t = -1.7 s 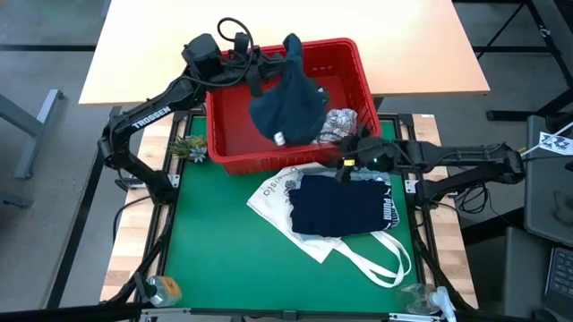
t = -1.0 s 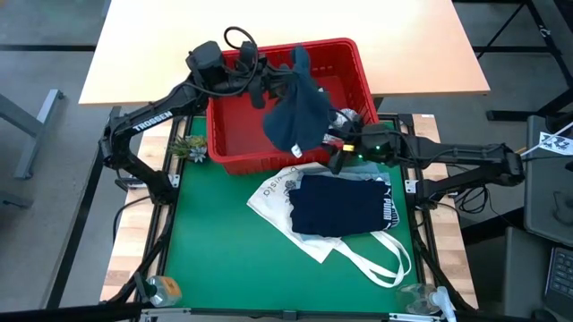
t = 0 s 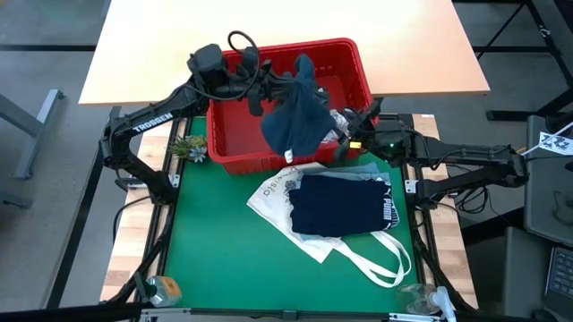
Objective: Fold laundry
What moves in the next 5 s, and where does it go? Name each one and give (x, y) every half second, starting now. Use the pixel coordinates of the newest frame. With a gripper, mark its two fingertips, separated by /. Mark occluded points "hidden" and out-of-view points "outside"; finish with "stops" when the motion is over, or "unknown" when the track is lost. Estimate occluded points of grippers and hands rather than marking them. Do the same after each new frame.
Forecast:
blue garment with white tag: (298, 115) (314, 153) (329, 191) (337, 219) (343, 244) (348, 242) stops
robot's left gripper: (300, 85)/(300, 85) (304, 103)/(304, 103) (308, 164)/(308, 164) (308, 223)/(308, 224) (316, 244)/(316, 245) (321, 217)/(323, 227) (318, 212)/(321, 222) (311, 244)/(313, 254) (313, 225)/(314, 236) (312, 206)/(311, 216) (312, 206)/(311, 216)
robot's right gripper: (329, 121)/(338, 111) (334, 129)/(335, 127) (357, 174)/(357, 173) (369, 232)/(369, 231) (376, 239)/(376, 239) (393, 228)/(393, 228) (398, 231)/(398, 231) stops

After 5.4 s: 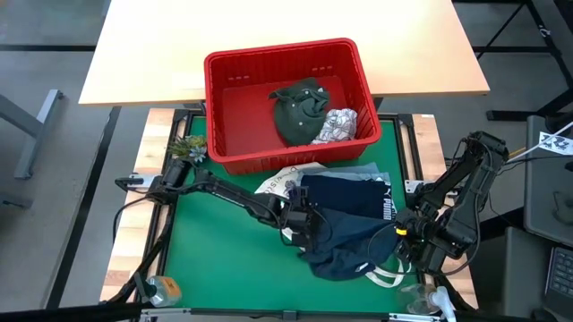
blue garment with white tag: (348, 242) (348, 242) (348, 242) (349, 241) (349, 253) (348, 259) (350, 248) (350, 234) (348, 225) stops
robot's left gripper: (316, 209)/(316, 219) (321, 212)/(320, 221) (321, 214)/(321, 215) (320, 207)/(320, 207) (311, 233)/(311, 233) (302, 249)/(302, 249) (308, 228)/(308, 228) (310, 196)/(310, 196) (308, 186)/(308, 186) (308, 183)/(308, 183) (307, 182)/(310, 189)
robot's right gripper: (399, 232)/(399, 231) (398, 232)/(399, 231) (397, 231)/(397, 230) (391, 227)/(391, 226) (395, 256)/(395, 255) (396, 271)/(396, 270) (395, 232)/(395, 231) (396, 208)/(396, 207) (394, 195)/(394, 194) (394, 193)/(394, 193) (391, 199)/(395, 195)

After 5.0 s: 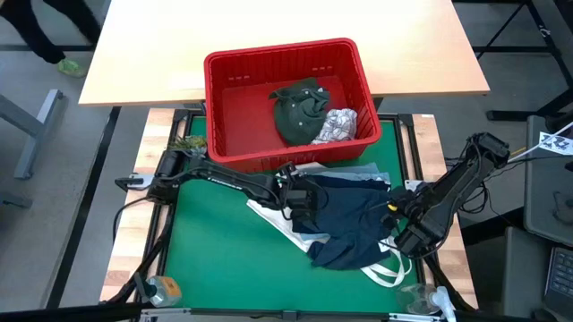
robot's left gripper: (307, 182)/(310, 189) (305, 206)/(307, 213) (301, 222)/(304, 228) (303, 222)/(306, 228) (301, 225)/(304, 230) (306, 226)/(309, 232) (312, 227)/(314, 233) (311, 226)/(313, 230) (300, 232)/(300, 232) (293, 233)/(294, 234) (292, 236)/(294, 242)
robot's right gripper: (391, 199)/(395, 195) (401, 205)/(405, 202) (383, 225)/(385, 220) (381, 227)/(383, 222) (380, 226)/(383, 221) (380, 226)/(383, 221) (380, 226)/(383, 221) (379, 228)/(381, 223) (380, 229)/(382, 224) (383, 231)/(385, 227) (387, 230)/(389, 225)

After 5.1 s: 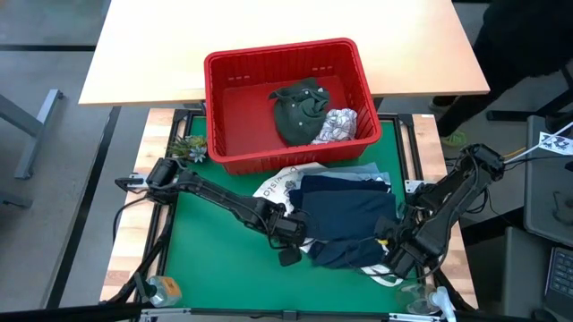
robot's left gripper: (293, 238)/(295, 243) (297, 250)/(298, 256) (298, 251)/(299, 257) (298, 250)/(299, 256) (298, 250)/(299, 255) (298, 250)/(299, 255) (298, 250)/(299, 255) (301, 256)/(301, 262) (304, 255)/(305, 267) (311, 247)/(312, 259) (310, 251)/(311, 261)
robot's right gripper: (386, 233)/(388, 228) (385, 277)/(385, 271) (384, 280)/(384, 272) (383, 270)/(384, 256) (381, 265)/(382, 251) (382, 265)/(383, 251) (383, 262)/(383, 261) (382, 272)/(382, 271) stops

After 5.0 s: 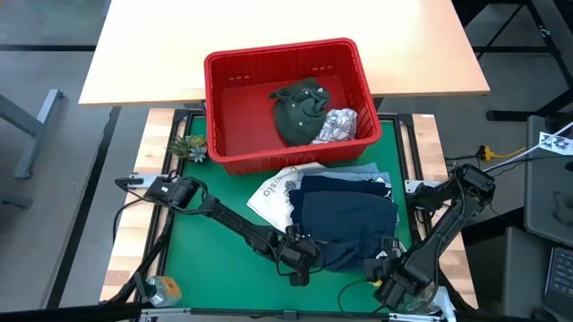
robot's left gripper: (310, 251)/(311, 261) (305, 269)/(306, 270) (296, 288)/(297, 290) (304, 282)/(304, 291) (312, 270)/(313, 280) (311, 268)/(312, 278) (314, 271)/(314, 281) (316, 275)/(316, 279) (307, 260)/(307, 260) (302, 247)/(302, 247) (300, 240)/(301, 242)

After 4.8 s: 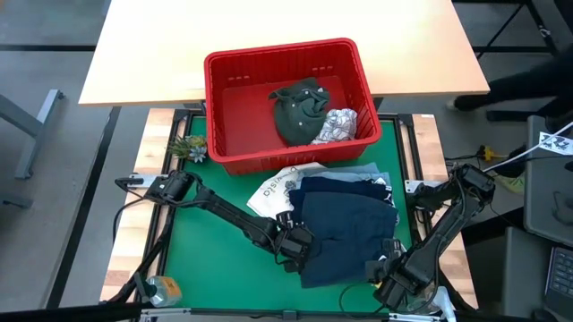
blue garment with white tag: (346, 238) (346, 238) (346, 238) (346, 238) (346, 238) (346, 238) (346, 238) (346, 237) (346, 233) (344, 225) (343, 218)
robot's left gripper: (300, 240)/(300, 241) (299, 239)/(301, 245) (296, 238)/(297, 244) (314, 273)/(315, 280) (311, 283)/(311, 294) (310, 281)/(309, 294) (307, 279)/(306, 291) (306, 281)/(306, 282) (309, 267)/(309, 268) (309, 231)/(309, 232) (303, 202)/(304, 203)
robot's right gripper: (386, 273)/(386, 272) (386, 273)/(386, 272) (386, 274)/(386, 273) (386, 274)/(386, 273) (386, 274)/(386, 273) (386, 274)/(386, 273) (386, 274)/(386, 273) (386, 273)/(386, 272) (389, 259)/(389, 258) (383, 230)/(383, 229) (389, 202)/(389, 201)

